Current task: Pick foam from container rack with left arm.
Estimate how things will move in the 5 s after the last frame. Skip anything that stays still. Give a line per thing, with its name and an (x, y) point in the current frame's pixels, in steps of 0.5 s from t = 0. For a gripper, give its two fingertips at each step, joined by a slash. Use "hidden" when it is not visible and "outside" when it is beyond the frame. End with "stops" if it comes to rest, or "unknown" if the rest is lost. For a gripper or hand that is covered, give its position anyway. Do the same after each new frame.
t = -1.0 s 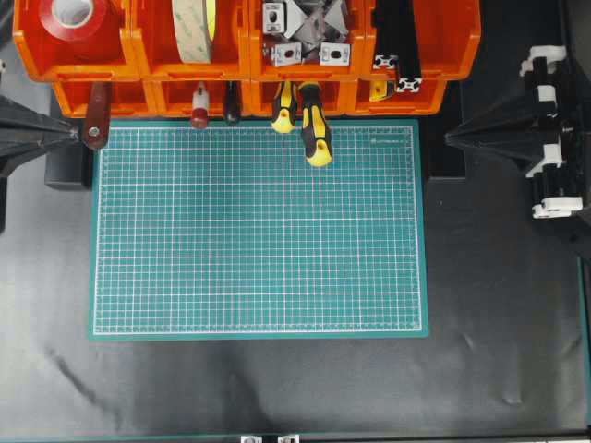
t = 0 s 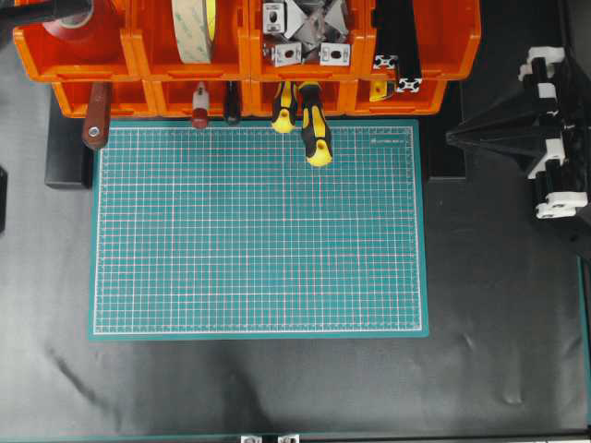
roll of black foam tape: (195, 20) (195, 20) (195, 20) (195, 20) (196, 21) (213, 34) (228, 146) (227, 219) (227, 229) (232, 228) (235, 228)
robot's left gripper: (90, 3)/(90, 1) (104, 2)/outside outside (186, 6)/outside (198, 4)/outside outside (214, 186)/(216, 212) (222, 269)/(221, 297) (218, 272)/(213, 298) (220, 271)/(214, 298) (221, 250)/(213, 295)
robot's right gripper: (454, 121)/(452, 109) (456, 120)/(455, 108) (458, 119)/(456, 108) (462, 120)/(460, 108) (462, 121)/(461, 109) (463, 125)/(461, 114) (467, 124)/(465, 112) (467, 123)/(465, 111) stops

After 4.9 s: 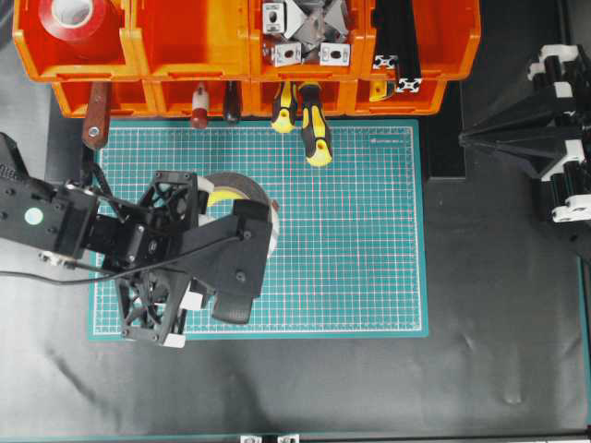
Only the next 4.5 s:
roll of black foam tape: (232, 221) (252, 269) (260, 287) stops
robot's left gripper: (221, 261)/(215, 289) (213, 220)/(199, 292) (203, 214)/(188, 290) (137, 167)/(117, 254) (79, 148)/(52, 237) (56, 147)/(27, 236) (55, 153)/(24, 241) (48, 149)/(17, 238) stops
robot's right gripper: (471, 121)/(469, 109) (471, 121)/(469, 109) (473, 121)/(471, 109) (479, 118)/(477, 106) (480, 120)/(477, 108) (480, 123)/(477, 111) (482, 132)/(479, 120) (488, 129)/(485, 116) (480, 133)/(477, 121) (480, 134)/(477, 121)

